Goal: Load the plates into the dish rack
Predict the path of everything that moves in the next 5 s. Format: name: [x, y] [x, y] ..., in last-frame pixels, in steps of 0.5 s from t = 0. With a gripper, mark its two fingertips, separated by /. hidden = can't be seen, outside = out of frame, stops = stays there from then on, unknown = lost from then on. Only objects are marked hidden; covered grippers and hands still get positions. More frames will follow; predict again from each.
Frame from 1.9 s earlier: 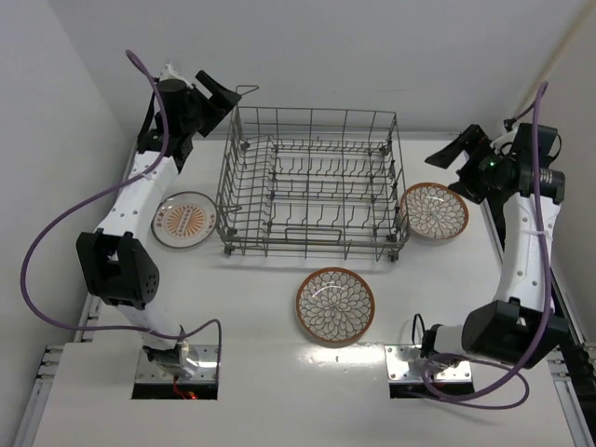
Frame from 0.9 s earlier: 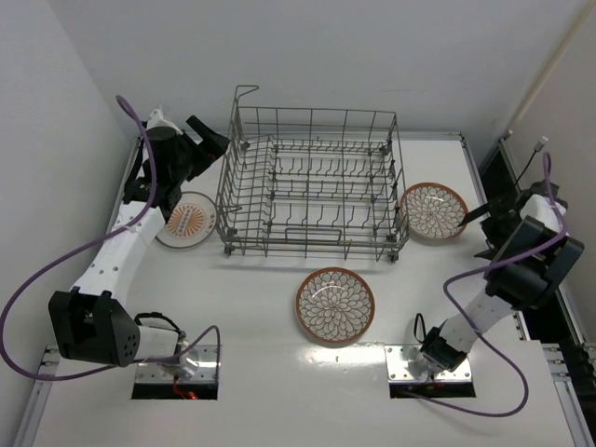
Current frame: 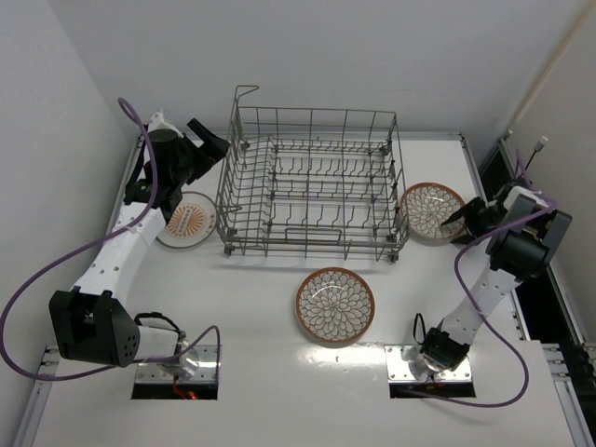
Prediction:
brown-rimmed petal-pattern plate: [433, 211] [444, 203] [466, 163] [412, 164] [395, 177] [383, 185] [380, 188] [376, 193] stops
left gripper: [191, 120]/[229, 143] [191, 121]/[229, 144] [191, 123]/[229, 146] [189, 125]/[226, 150] [188, 126]/[224, 152] [185, 126]/[222, 152] [185, 127]/[222, 153] [185, 127]/[222, 154] [185, 129]/[221, 155] stops
right gripper: [441, 224]/[451, 242] [456, 217]/[460, 224] [474, 180]/[479, 186] [420, 172]/[428, 178] [394, 174]/[402, 179] [375, 180]/[383, 184] [369, 187]/[378, 190] [364, 197]/[373, 199] [355, 203]/[381, 207] [349, 182]/[388, 187] [357, 229]/[392, 242]

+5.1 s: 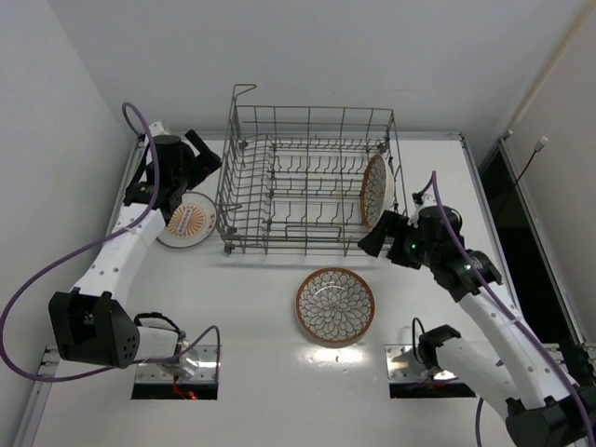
brown-rimmed petal-pattern plate: [335, 305] [335, 305] [336, 305] [361, 290] [385, 244] [387, 168] [375, 167] [362, 179] [361, 187] stops
left gripper: [188, 131]/[222, 159] [192, 128]/[223, 157] [194, 128]/[224, 157] [193, 128]/[224, 157] [190, 129]/[223, 156] [189, 129]/[222, 156] [190, 129]/[223, 156] [190, 131]/[223, 158] [188, 132]/[220, 160] [190, 142]/[217, 172] [195, 159]/[214, 191]
right gripper: [359, 246]/[393, 261] [358, 304]/[380, 318] [351, 310]/[372, 325] [381, 298]/[393, 305] [411, 254]/[419, 258] [403, 172]/[411, 177] [373, 158]/[382, 162] [346, 174]/[357, 176] [339, 195]/[356, 194] [340, 191]/[373, 189] [356, 166]/[394, 169]

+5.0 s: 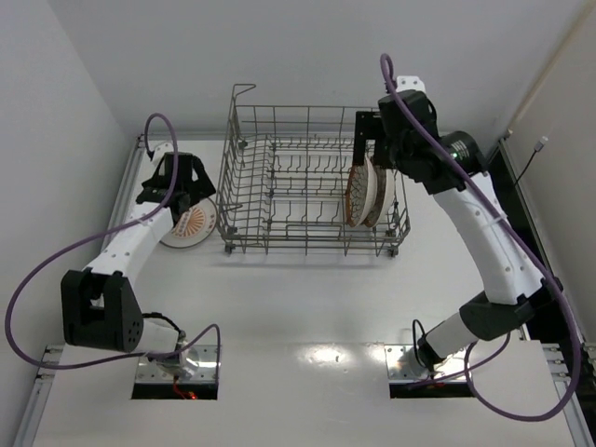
white plate with orange sunburst: [184, 220] [184, 220] [185, 219] [185, 213] [184, 209] [163, 168] [162, 118] [186, 97] [219, 109] [251, 139] [265, 148]
left gripper: [196, 159]/[214, 191] [163, 203]/[152, 236] [181, 226]/[179, 256] [182, 234]/[182, 244] [180, 231]/[177, 239] [159, 191]/[156, 199] [158, 147]/[156, 156] [178, 128]/[175, 136] [205, 139]/[200, 147] [230, 164]/[225, 172] [242, 172]/[236, 179]
right gripper: [357, 166]/[395, 169] [353, 183]/[387, 184] [358, 186]/[390, 186] [370, 194]/[399, 195] [372, 195]/[401, 196] [369, 196]/[399, 197] [350, 178]/[385, 184] [334, 158]/[367, 169] [316, 135]/[333, 151] [297, 135]/[311, 148] [285, 153]/[297, 159]

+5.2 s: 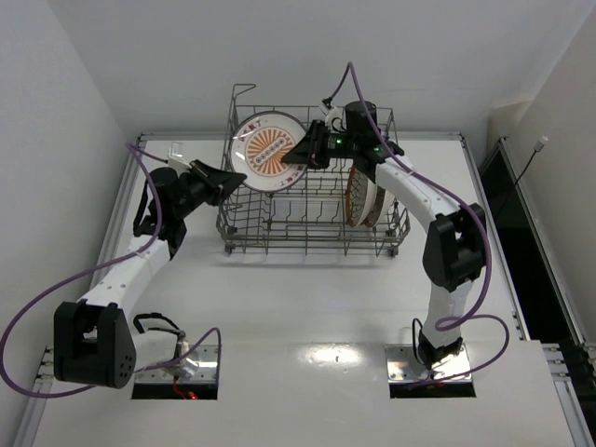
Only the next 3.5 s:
white plate with orange sunburst: [270, 152] [313, 132] [340, 146] [352, 175] [347, 185] [346, 190] stops
left gripper: [247, 175]/[240, 182] [193, 149]/[247, 164] [193, 148]/[248, 163] [193, 148]/[248, 163] [193, 148]/[248, 163] [193, 148]/[248, 163] [196, 148]/[250, 164] [198, 147]/[252, 164]
right gripper: [281, 160]/[292, 163] [322, 142]/[332, 146] [342, 153]/[351, 155] [346, 177]/[355, 177] [337, 187]/[347, 187] [337, 188]/[352, 189] [342, 172]/[369, 174] [346, 159]/[382, 163]

